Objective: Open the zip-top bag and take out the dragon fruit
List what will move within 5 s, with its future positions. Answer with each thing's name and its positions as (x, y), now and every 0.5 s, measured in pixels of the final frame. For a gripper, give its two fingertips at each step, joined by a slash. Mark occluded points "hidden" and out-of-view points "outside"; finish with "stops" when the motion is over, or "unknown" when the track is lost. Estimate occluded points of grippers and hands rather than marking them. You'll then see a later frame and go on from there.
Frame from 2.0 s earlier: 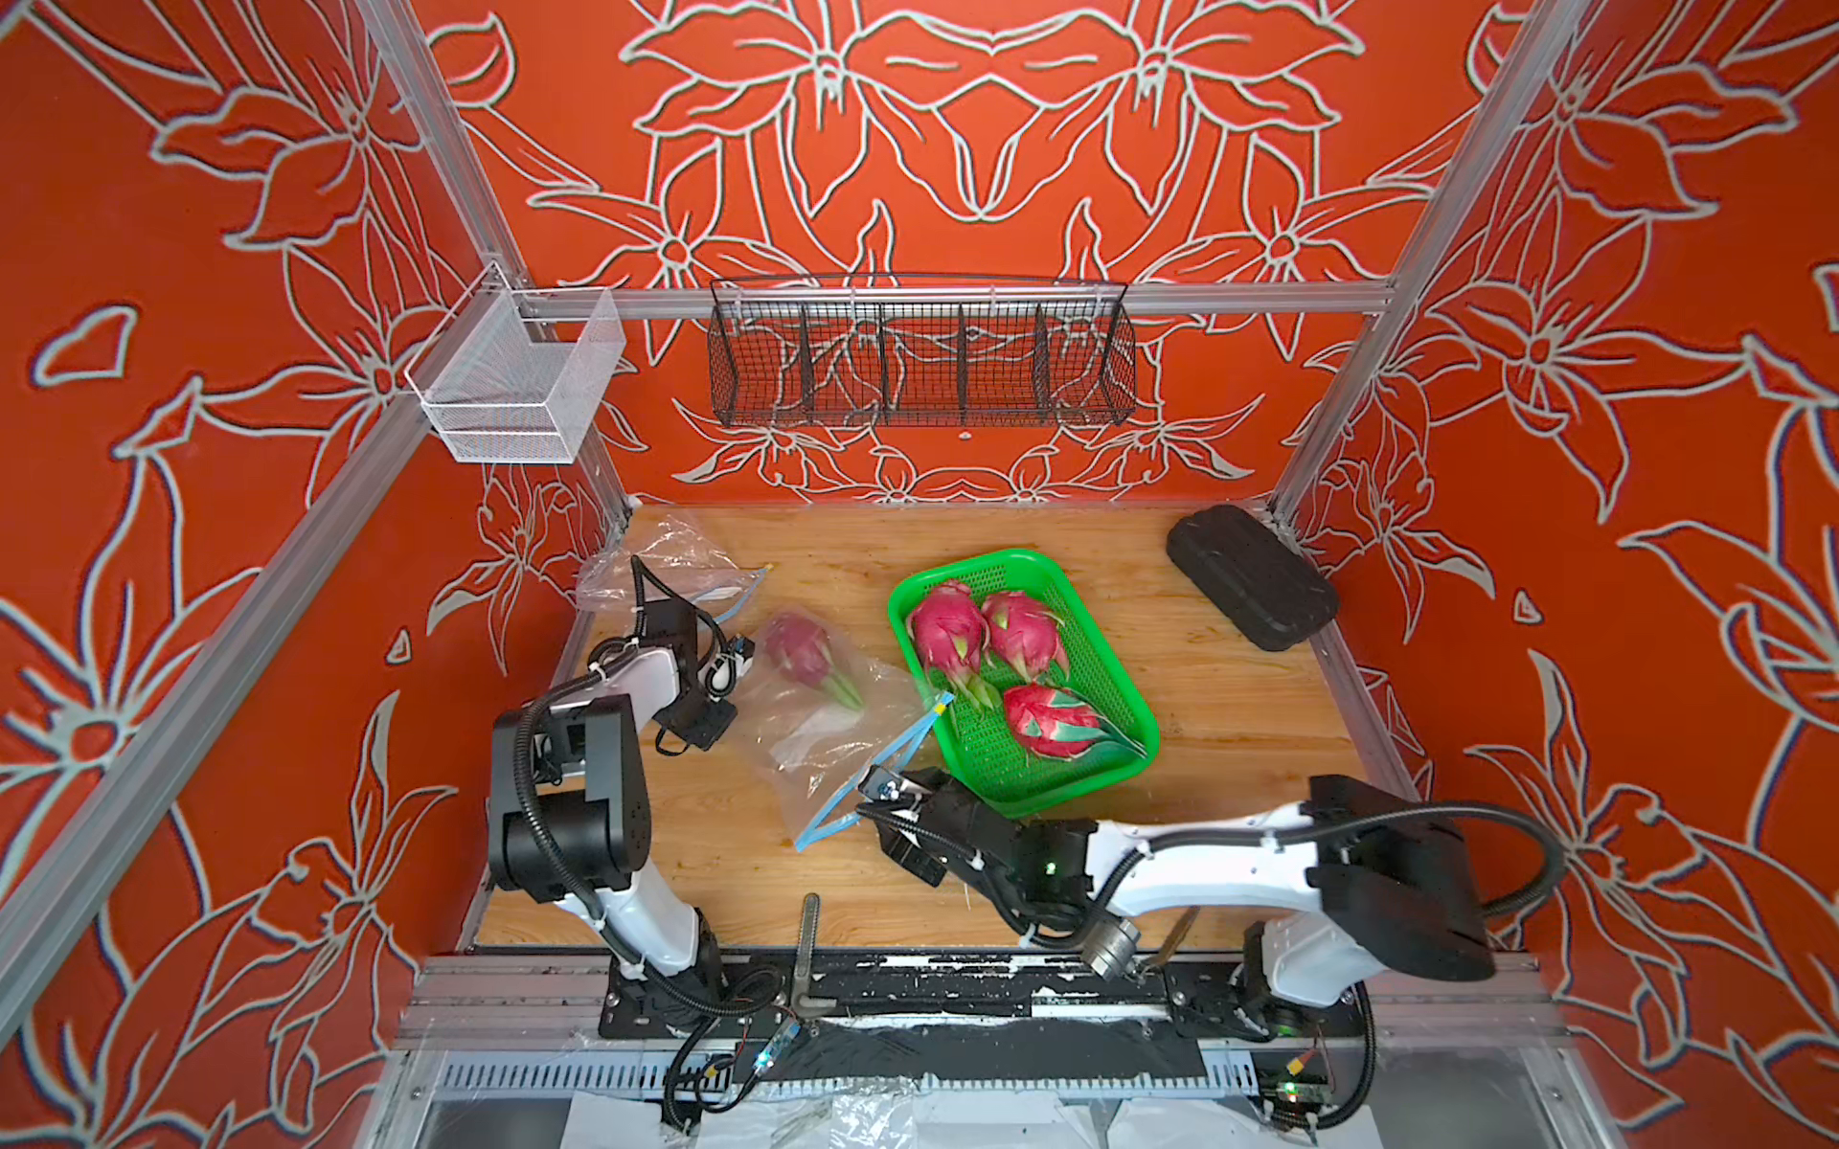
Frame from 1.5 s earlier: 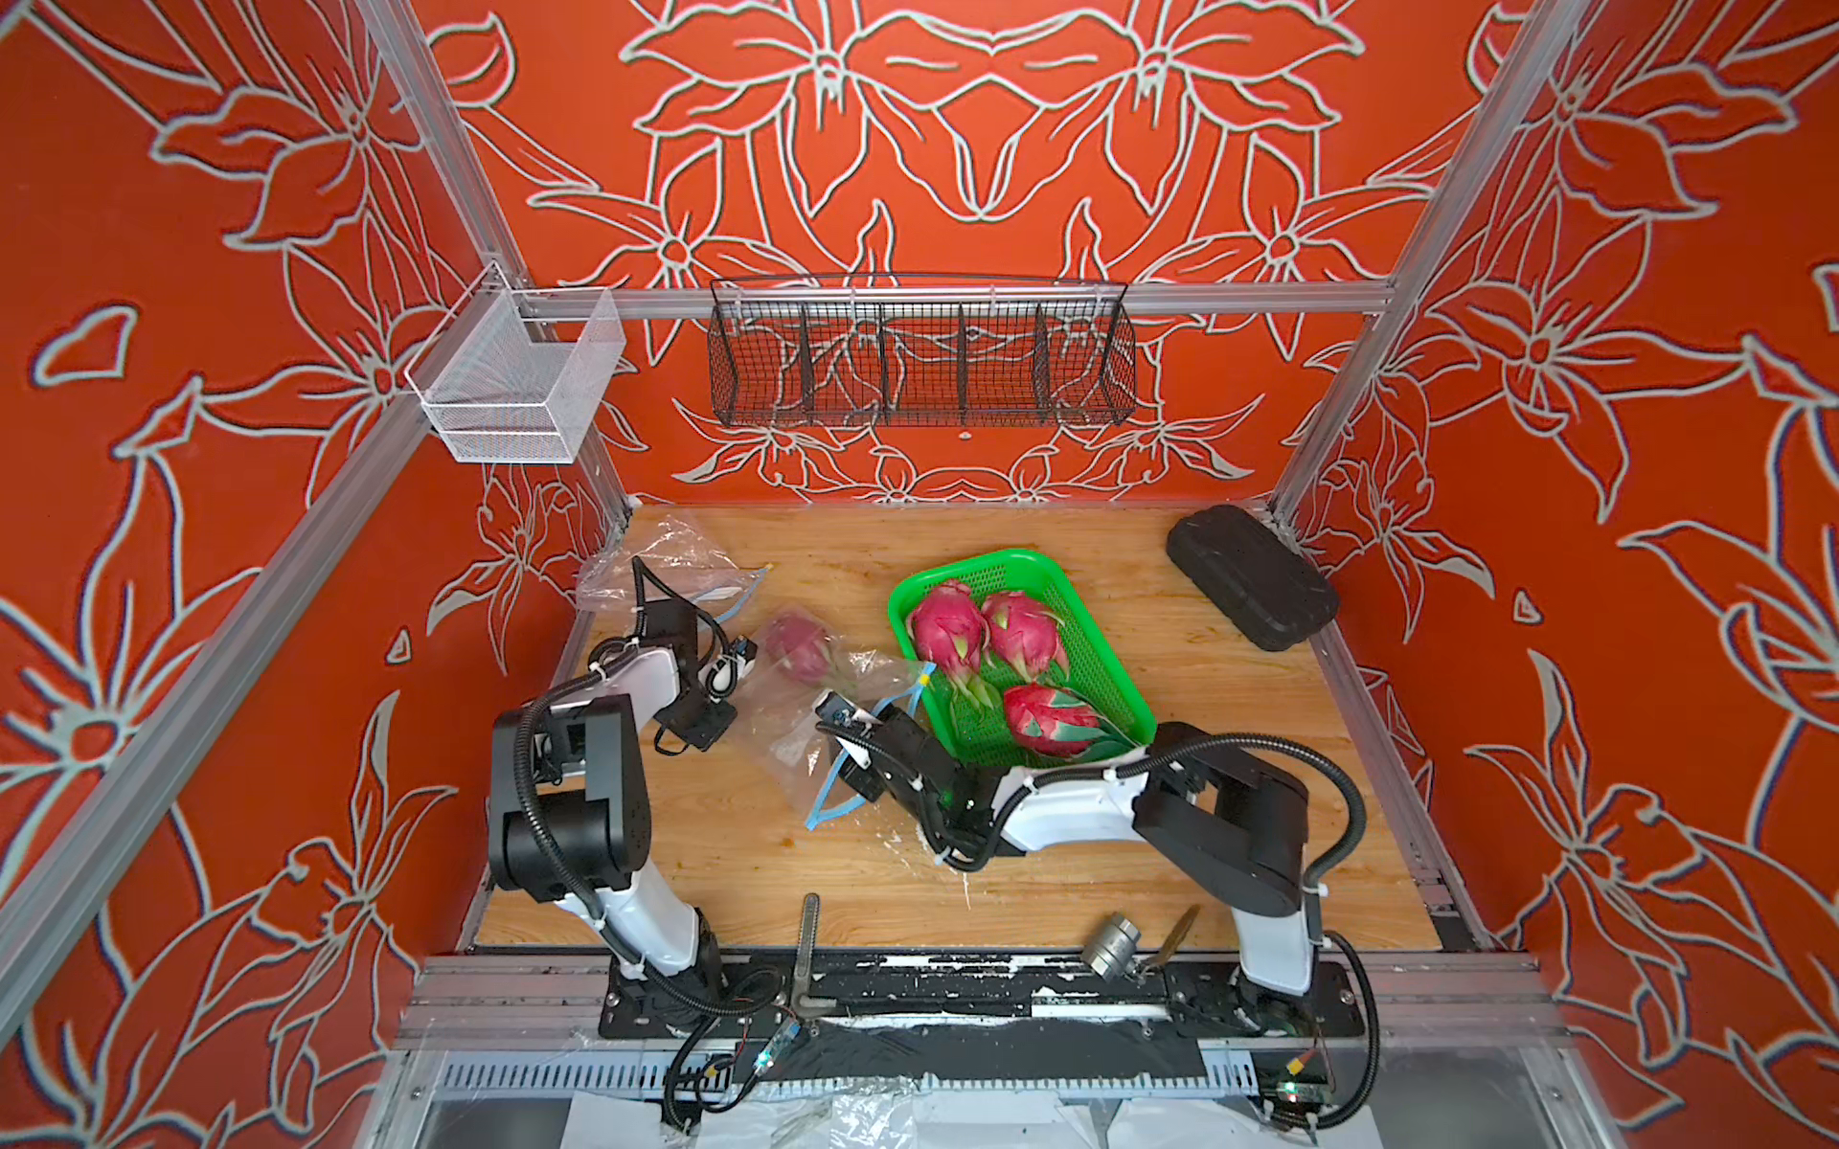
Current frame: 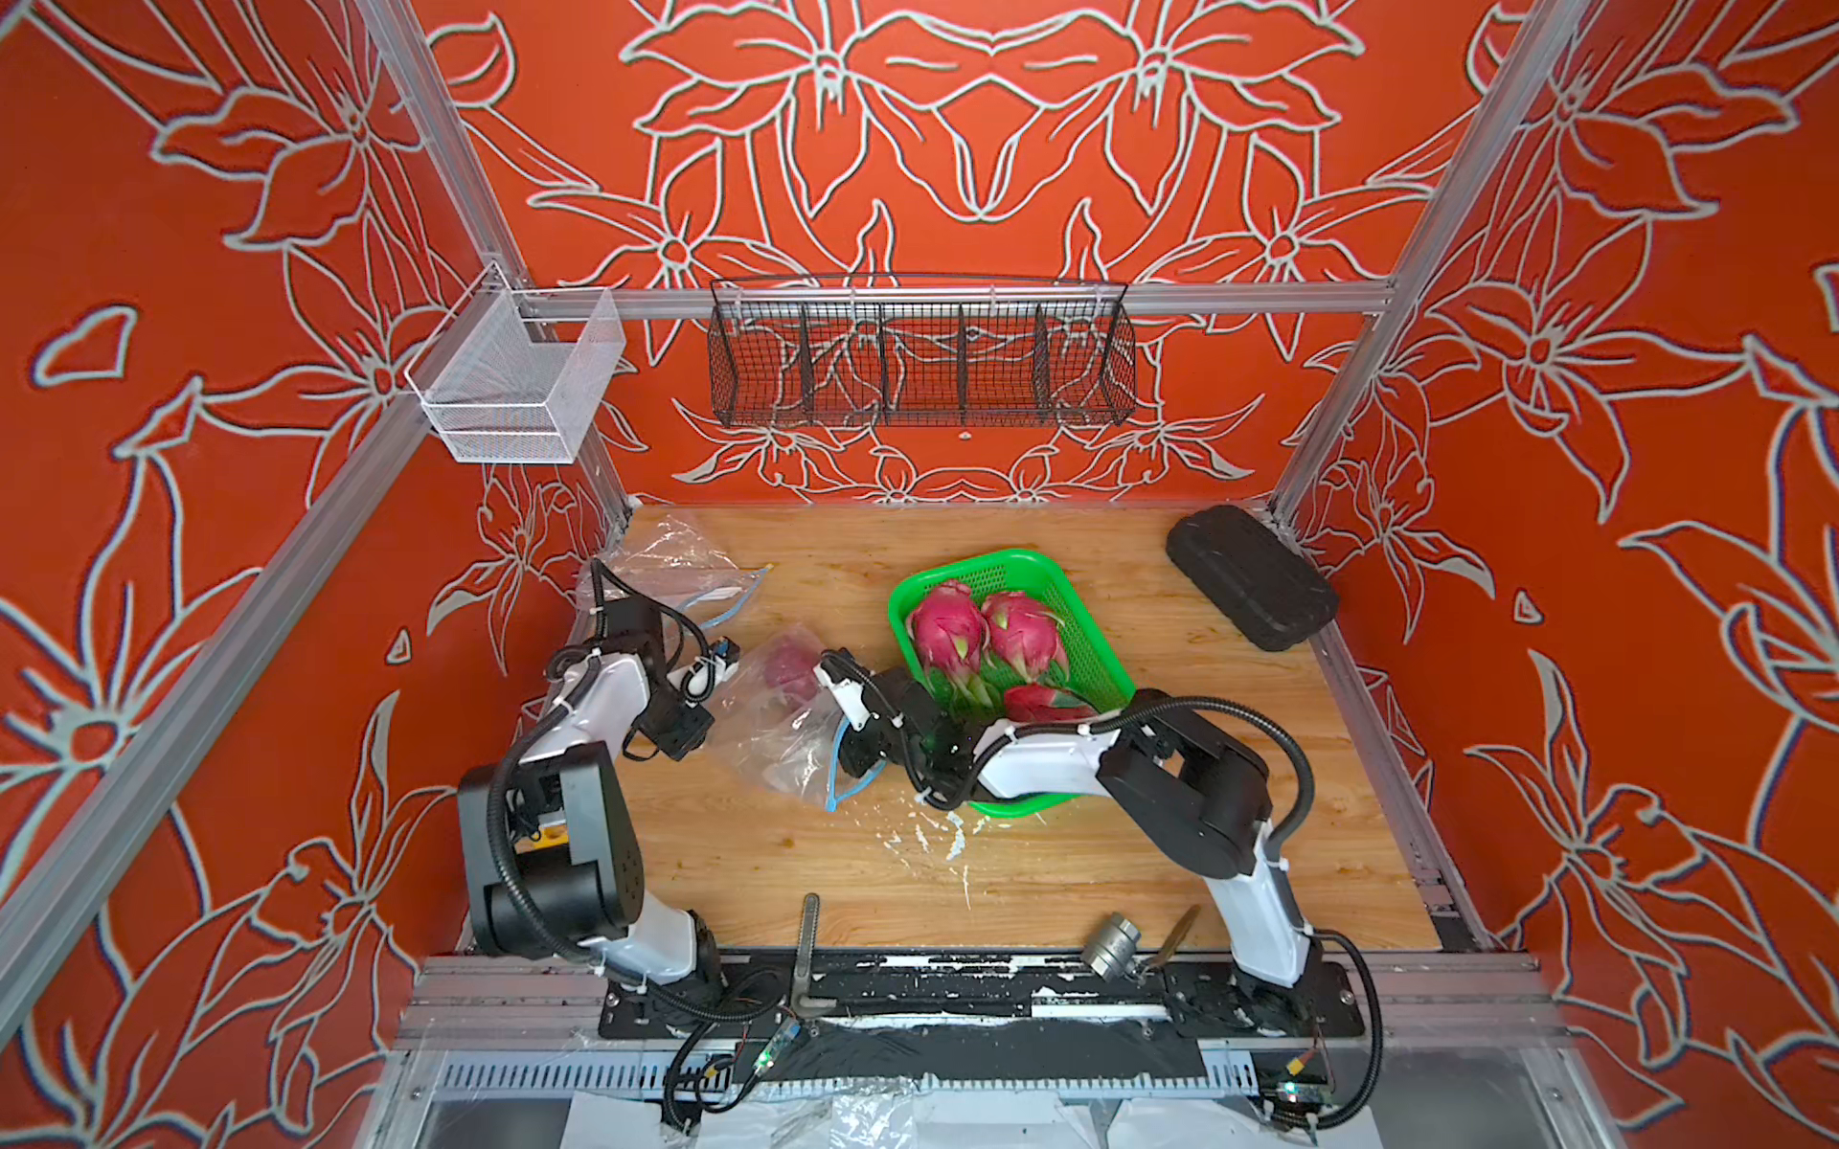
clear zip-top bag with blue seal: (785, 715) (776, 764) (769, 760) (771, 760) (778, 770) (785, 786) (787, 790) (778, 801) (762, 827) stops
pink dragon fruit: (793, 672) (782, 707) (787, 699) (782, 699) (789, 713) (792, 728) (795, 732) (784, 749) (756, 781) stops
left gripper: (716, 721)/(701, 741) (747, 701)/(733, 718) (761, 707)/(746, 724) (754, 715)/(739, 732) (752, 718)/(737, 735) (753, 720)/(739, 737) (751, 724)/(737, 741) (761, 707)/(754, 732) (782, 669)/(787, 710) (752, 687)/(759, 729) (747, 707)/(744, 741)
right gripper: (816, 692)/(833, 669) (796, 735)/(813, 715) (780, 735)/(800, 715) (787, 719)/(805, 701) (807, 737)/(824, 719) (794, 777)/(818, 756) (792, 793)/(819, 770) (801, 804)/(821, 780) (799, 824)/(808, 799) (801, 831)/(813, 806) (810, 833)/(822, 810)

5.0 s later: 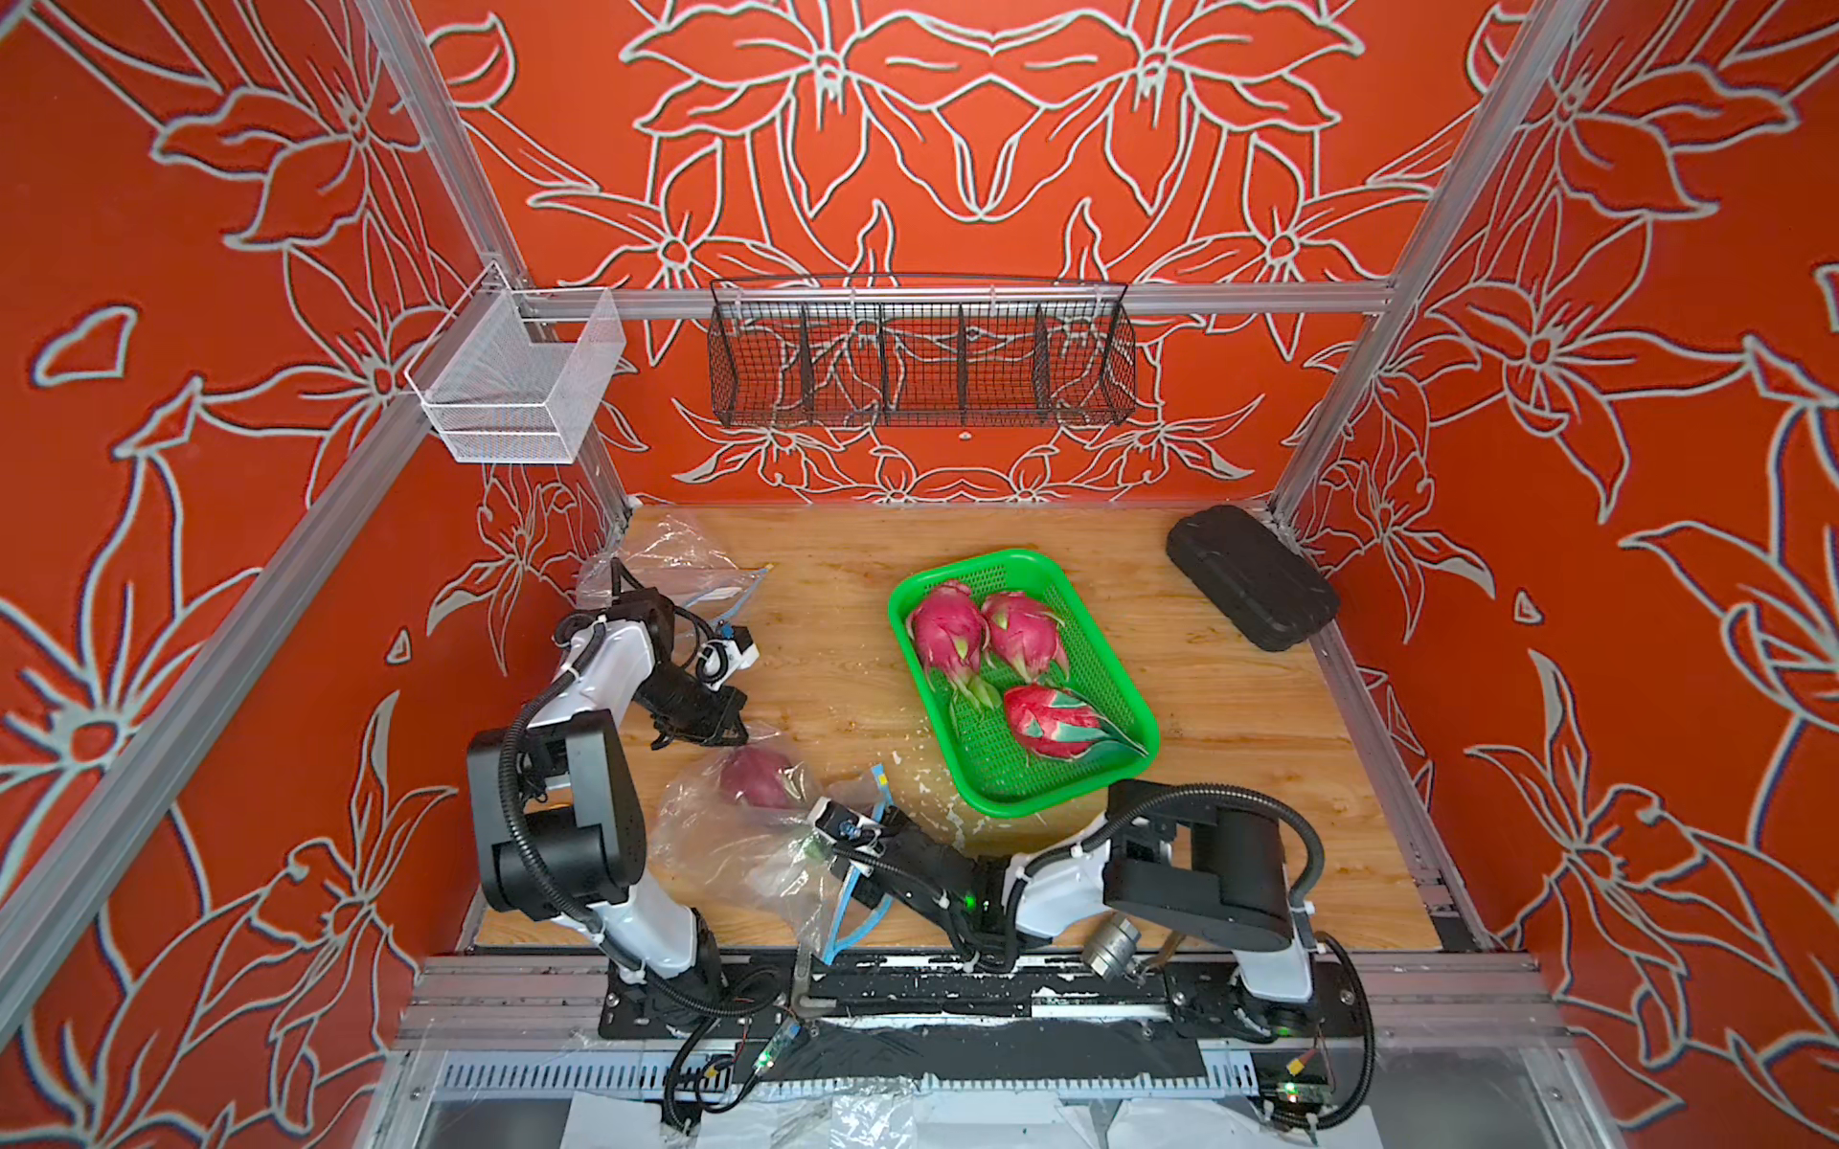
clear zip-top bag with blue seal: (762, 836) (753, 830) (750, 830) (750, 831) (750, 833) (744, 839) (744, 847) (773, 852) (789, 829) stops
pink dragon fruit: (764, 781) (756, 778) (750, 781) (754, 783) (759, 784) (756, 796) (747, 827) (788, 844) (798, 810) (797, 793) (795, 811)
left gripper: (747, 707)/(744, 741) (747, 710)/(744, 744) (747, 712)/(742, 746) (746, 714)/(739, 749) (744, 715)/(736, 753) (744, 715)/(733, 753) (744, 715)/(733, 753) (749, 746)/(742, 777) (749, 680)/(765, 718) (771, 687)/(787, 719) (774, 727)/(780, 749)
right gripper: (810, 833)/(822, 810) (793, 810)/(808, 790) (785, 801)/(802, 781) (792, 796)/(809, 777) (802, 790)/(819, 773) (779, 804)/(796, 784) (787, 822)/(805, 801) (830, 824)/(843, 804) (836, 835)/(847, 808) stops

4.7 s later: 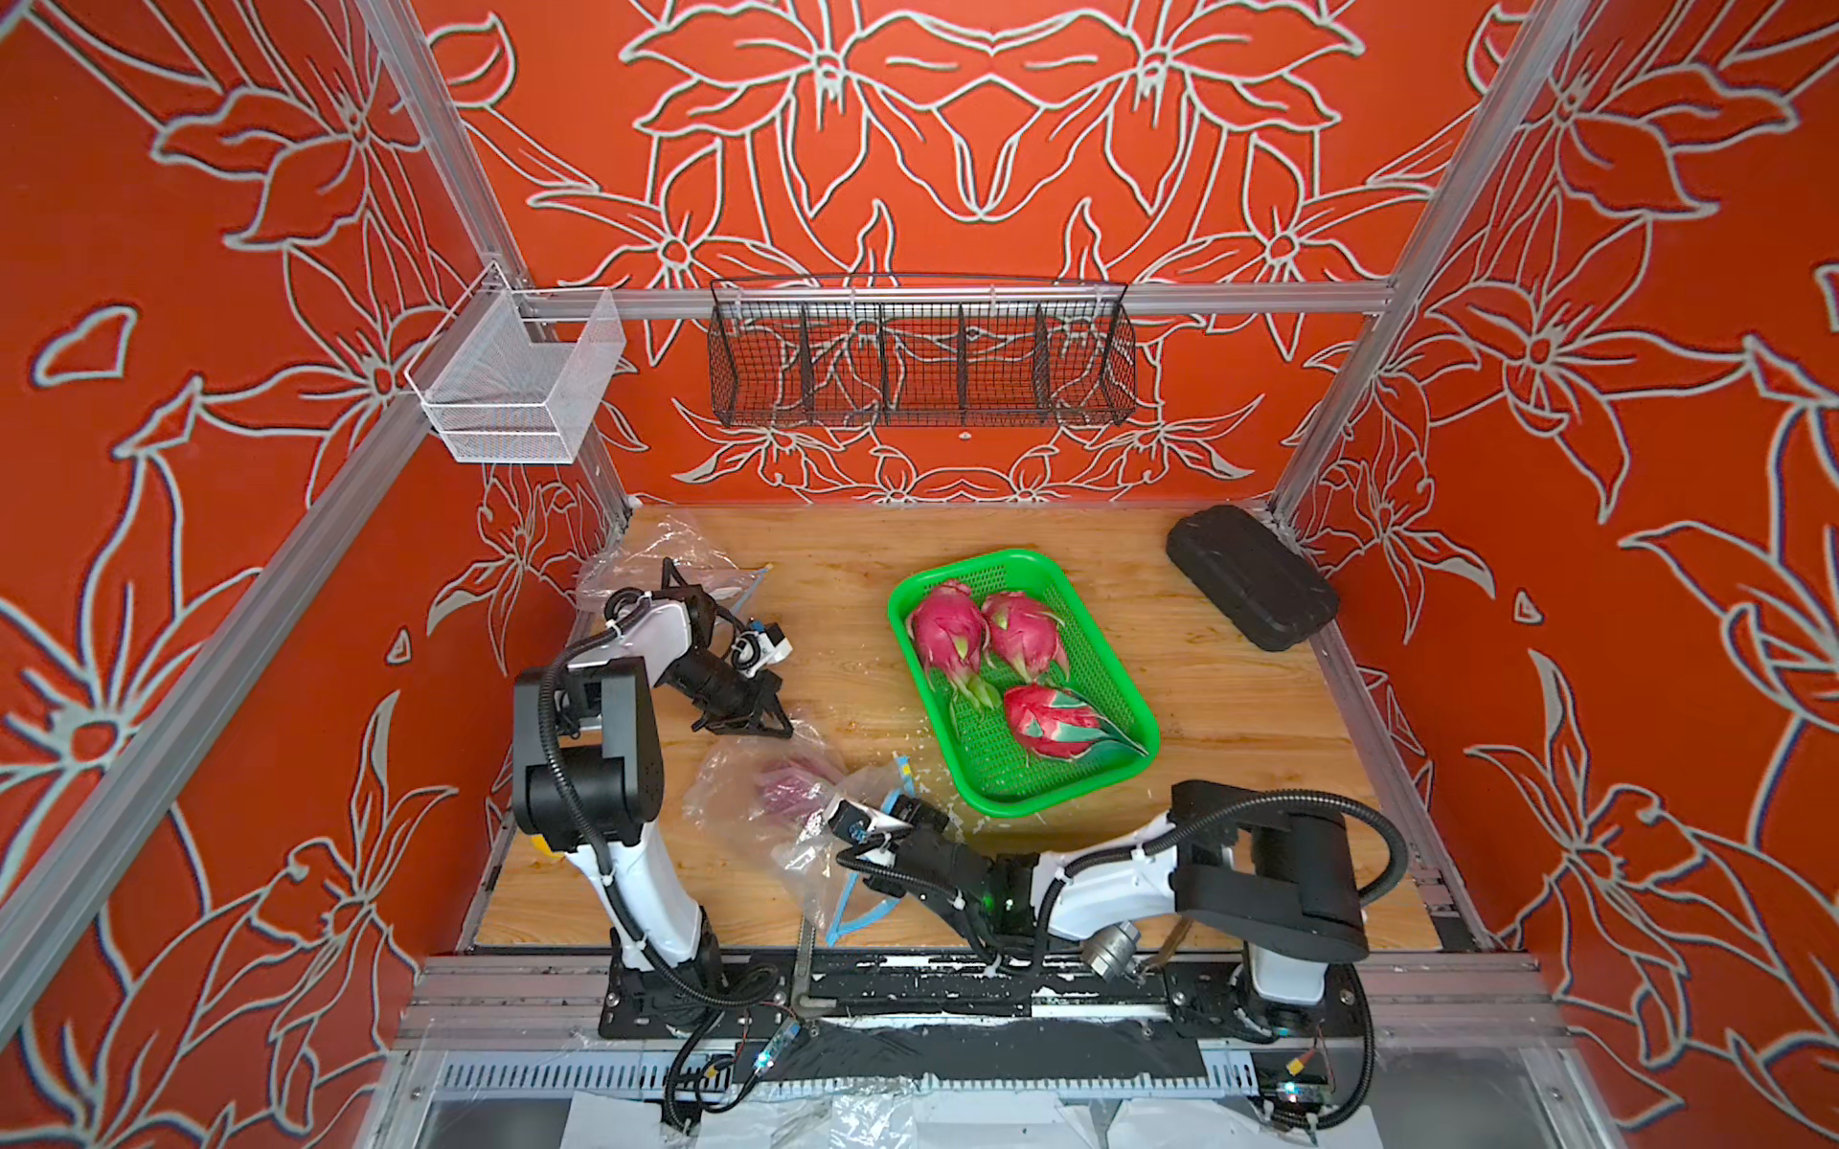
clear zip-top bag with blue seal: (793, 816) (791, 836) (796, 843) (796, 815) (794, 794) (782, 800) (774, 797) (771, 796) (768, 794) (752, 759) (755, 755)
pink dragon fruit: (796, 793) (794, 823) (801, 831) (803, 794) (792, 769) (781, 783) (774, 785) (771, 784) (776, 784) (821, 776) (931, 724)
left gripper: (782, 710)/(790, 735) (769, 738)/(774, 759) (752, 723)/(763, 747) (746, 673)/(774, 716) (742, 662)/(776, 703) (746, 695)/(755, 722) (747, 706)/(744, 727) (747, 707)/(741, 729) (739, 711)/(731, 728) (723, 693)/(712, 706) (725, 678)/(713, 690)
right gripper: (825, 842)/(836, 813) (837, 842)/(849, 818) (848, 835)/(860, 815) (842, 821)/(854, 800) (825, 818)/(840, 795) (832, 832)/(846, 814) (835, 840)/(850, 821) (824, 810)/(838, 792) (823, 801)/(837, 783) (854, 799)/(866, 784) (977, 756)/(988, 740)

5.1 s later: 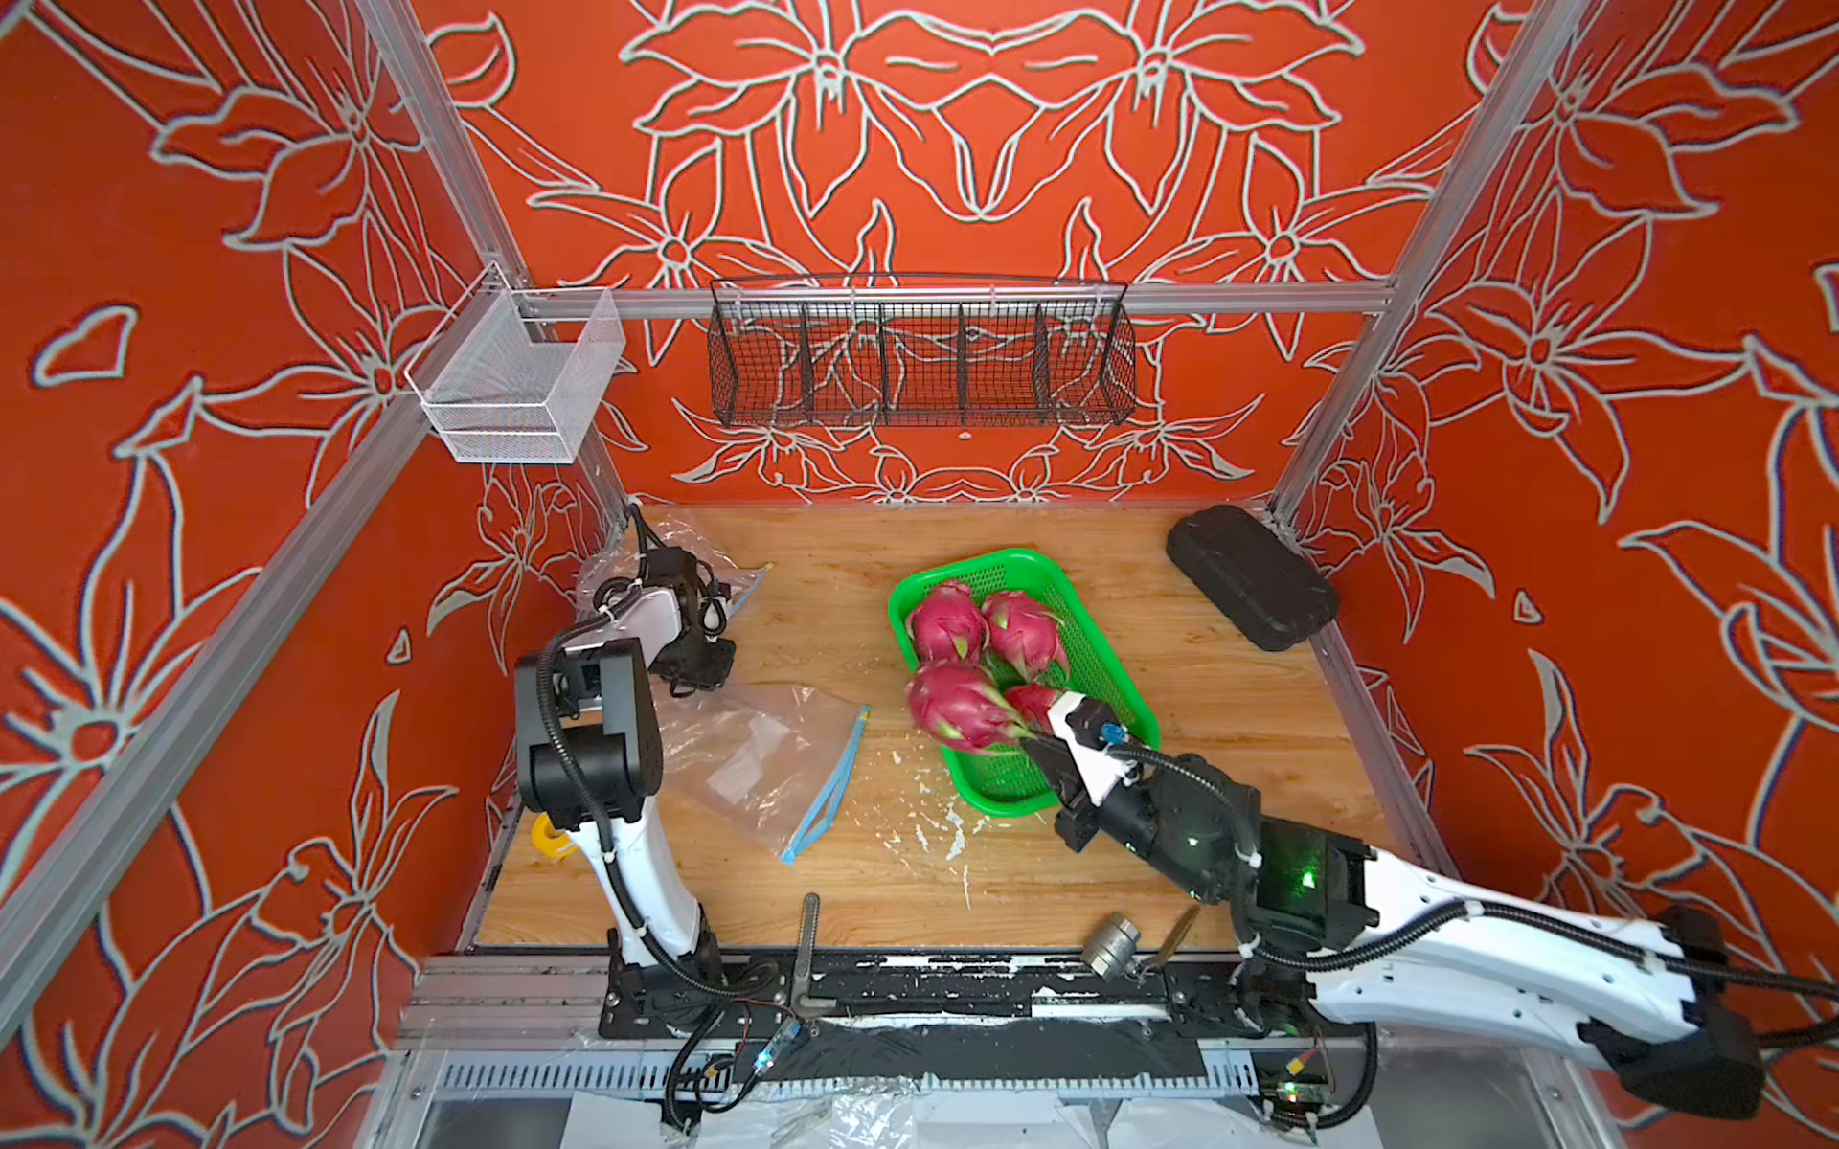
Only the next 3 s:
clear zip-top bag with blue seal: (759, 758) (747, 755) (747, 755) (748, 759) (762, 765) (777, 782) (790, 787)
pink dragon fruit: (965, 707) (1003, 730) (991, 738) stops
left gripper: (727, 675)/(716, 687) (764, 577)/(756, 620) (773, 589)/(770, 632) (776, 603)/(770, 649) (776, 646)/(774, 689) (785, 681)/(782, 727) (790, 684)/(790, 732)
right gripper: (1017, 741)/(1029, 724) (1043, 750)/(1054, 732) (1014, 730)/(1034, 707) (1151, 621)/(1154, 576) (1177, 715)/(1184, 674) (1168, 710)/(1176, 661) (1149, 712)/(1152, 664)

